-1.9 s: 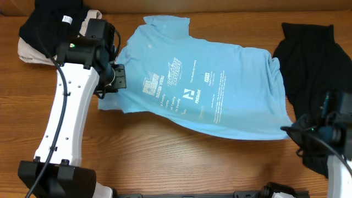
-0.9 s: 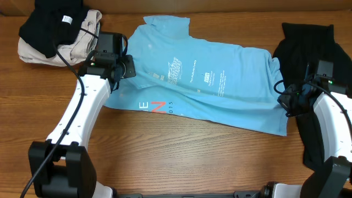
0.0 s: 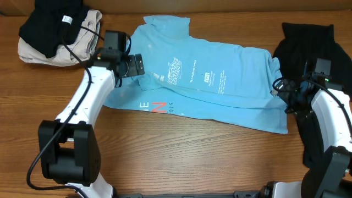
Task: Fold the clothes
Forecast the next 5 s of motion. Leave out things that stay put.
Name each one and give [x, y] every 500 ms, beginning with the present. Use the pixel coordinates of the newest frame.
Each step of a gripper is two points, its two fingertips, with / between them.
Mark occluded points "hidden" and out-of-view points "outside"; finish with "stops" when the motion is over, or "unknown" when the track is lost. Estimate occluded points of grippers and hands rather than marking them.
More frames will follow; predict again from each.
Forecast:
light blue T-shirt: [196, 79] [196, 79] [196, 79] [196, 79] [196, 79] [196, 79] [196, 79] [196, 79] [193, 79] [183, 81] [178, 83]
robot's left gripper: [112, 70]/[138, 66] [102, 91]/[129, 87] [105, 90]/[128, 88] [117, 92]/[118, 92] [100, 101]/[100, 101] [97, 104]/[97, 104] [88, 92]/[102, 87] [114, 87]/[114, 87] [120, 92]/[120, 92] [101, 103]/[101, 103] [98, 106]/[98, 106]
robot's right gripper: [274, 94]/[294, 112] [265, 96]/[287, 112] [259, 95]/[281, 110] [259, 93]/[281, 108] [259, 93]/[281, 108] [257, 100]/[279, 114] [257, 101]/[279, 115] [257, 100]/[279, 114] [257, 100]/[279, 114] [259, 104]/[273, 114] [254, 125]/[254, 125]

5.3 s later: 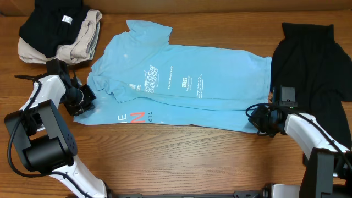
light blue T-shirt: [174, 84] [170, 91] [167, 96] [164, 98] stops
robot's left gripper: [94, 109]/[94, 109] [92, 111]/[92, 111] [84, 123]/[84, 123] [62, 134]/[87, 121] [70, 64]/[99, 59] [102, 21]/[128, 24] [114, 34]/[134, 35] [119, 39]/[133, 39] [126, 41]/[126, 41] [122, 35]/[122, 34] [121, 42]/[121, 42]
robot's right gripper: [253, 121]/[253, 122] [255, 133]/[255, 133] [263, 139]/[263, 139] [280, 111]/[283, 115] [285, 71]/[304, 84] [271, 66]/[289, 75] [258, 70]/[274, 75] [260, 70]/[274, 75] [264, 63]/[273, 66] [255, 47]/[264, 49] [249, 61]/[261, 64]

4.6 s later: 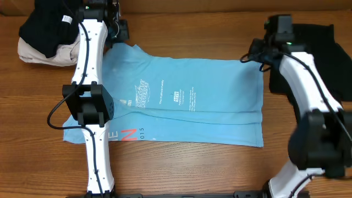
light blue T-shirt: [164, 100] [164, 100] [164, 100] [165, 101] [165, 102] [166, 103] [166, 104] [166, 110] [166, 117] stops
robot's left gripper: [122, 38]/[122, 38] [120, 43]/[120, 43] [118, 45]/[118, 45] [117, 47]/[117, 47] [117, 52]/[117, 52] [108, 57]/[108, 57] [103, 58]/[103, 58] [96, 76]/[96, 76] [97, 95]/[98, 95] [90, 106]/[103, 105] [77, 99]/[105, 94]
robot's right gripper: [252, 51]/[261, 54] [251, 61]/[263, 65] [251, 62]/[264, 66] [257, 65]/[258, 66] [257, 63]/[258, 63] [260, 69]/[260, 69] [261, 77]/[261, 77] [262, 85]/[262, 85] [262, 108]/[262, 108] [261, 117]/[271, 122] [250, 118]/[265, 127]

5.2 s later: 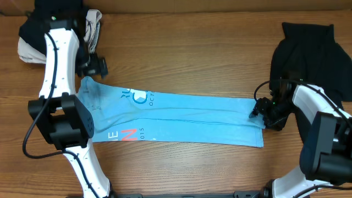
light blue T-shirt: [165, 117] [170, 117] [178, 117] [169, 116] [159, 115] [156, 115] stops
robot's left gripper: [75, 79]/[103, 73] [71, 53]/[99, 44] [67, 52]/[96, 44] [66, 51]/[95, 44] stops
robot's right gripper: [250, 116]/[264, 125] [255, 121]/[256, 121] [281, 107]/[281, 107] [230, 97]/[231, 97] [185, 106]/[186, 106] [180, 109]/[194, 109] [187, 110]/[200, 108] [186, 116]/[197, 113] [192, 119]/[192, 119] [161, 150]/[173, 140] [168, 118]/[179, 116]

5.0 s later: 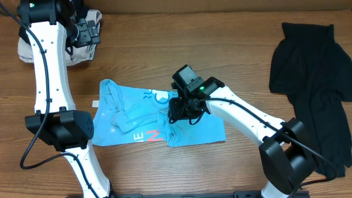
robot's left gripper: [66, 49]/[95, 41] [66, 49]/[95, 41] [66, 49]/[95, 41] [66, 49]/[95, 41] [69, 56]/[99, 50] [91, 88]/[116, 84] [101, 104]/[120, 103] [97, 103]/[114, 101] [87, 90]/[113, 91] [99, 102]/[122, 104] [99, 107]/[121, 109]
robot's right gripper: [169, 117]/[179, 116] [169, 116]/[181, 118] [169, 109]/[169, 109] [172, 88]/[176, 89] [167, 96]/[187, 101] [204, 96]/[232, 100] [209, 94]/[237, 98] stops

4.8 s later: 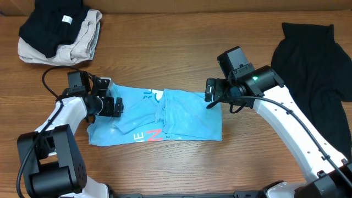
light blue T-shirt: [155, 114] [155, 115] [155, 116] [155, 116] [155, 116] [154, 116] [154, 115] [158, 114] [162, 112] [169, 114] [177, 115]
robot's left gripper: [100, 105]/[122, 108] [99, 108]/[121, 110] [96, 112]/[119, 112] [93, 111]/[117, 109] [93, 112]/[116, 110] [111, 110]/[111, 110] [104, 96]/[104, 96] [119, 87]/[119, 87] [150, 85]/[150, 85] [185, 91]/[185, 91] [190, 92]/[190, 92]
robot's right gripper: [209, 94]/[237, 97] [209, 94]/[237, 97] [209, 94]/[237, 97] [209, 94]/[237, 97] [209, 95]/[237, 97] [208, 93]/[235, 96] [208, 99]/[208, 99] [198, 115]/[198, 115] [197, 118]/[197, 118] [197, 118]/[197, 118] [208, 102]/[208, 102]

